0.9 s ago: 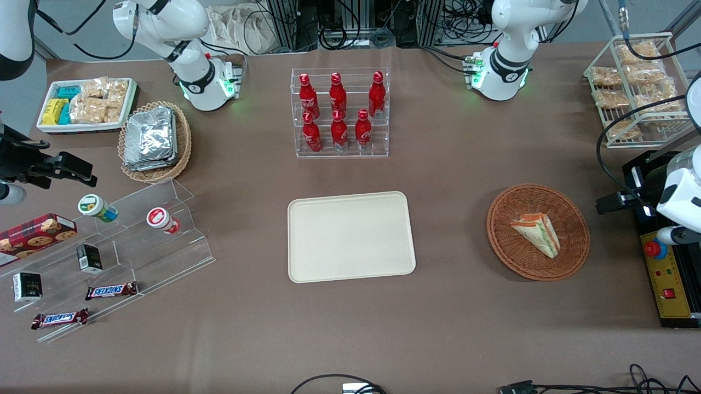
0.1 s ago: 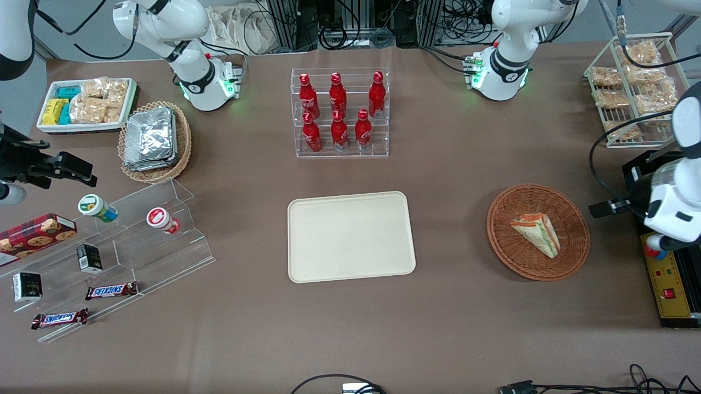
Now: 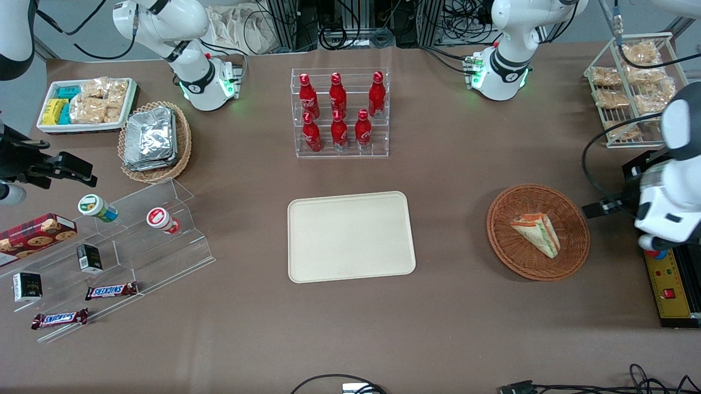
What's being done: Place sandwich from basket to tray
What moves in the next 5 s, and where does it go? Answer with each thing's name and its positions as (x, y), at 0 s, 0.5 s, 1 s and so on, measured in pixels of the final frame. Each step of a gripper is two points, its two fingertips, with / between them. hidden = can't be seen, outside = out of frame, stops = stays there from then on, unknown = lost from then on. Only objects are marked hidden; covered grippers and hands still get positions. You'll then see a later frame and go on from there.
wrapped triangular sandwich: (538, 233) (538, 233) (538, 233) (538, 233) (538, 233) (540, 233) (561, 232) (504, 235) (456, 245) (413, 257) (389, 253)
gripper: (586, 210)/(623, 195) (553, 219)/(578, 195) (537, 228)/(554, 204) (532, 237)/(548, 214) (529, 236)/(541, 218) (536, 231)/(541, 224) (561, 227)/(566, 223) (505, 227)/(511, 225) (440, 229)/(446, 228) (406, 241)/(412, 241) (388, 242)/(392, 242)

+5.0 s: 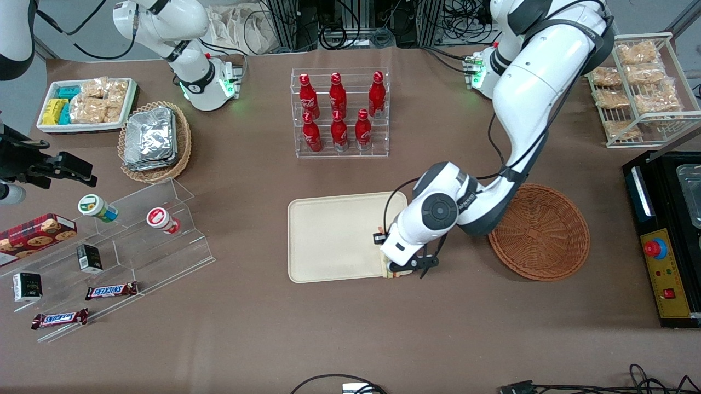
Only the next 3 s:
gripper: (388, 243)/(392, 242) (382, 234)/(389, 233) (379, 235)/(404, 230) (398, 210)/(430, 204) (441, 193)/(476, 189) (507, 186)/(546, 182) (561, 193)/(602, 188)

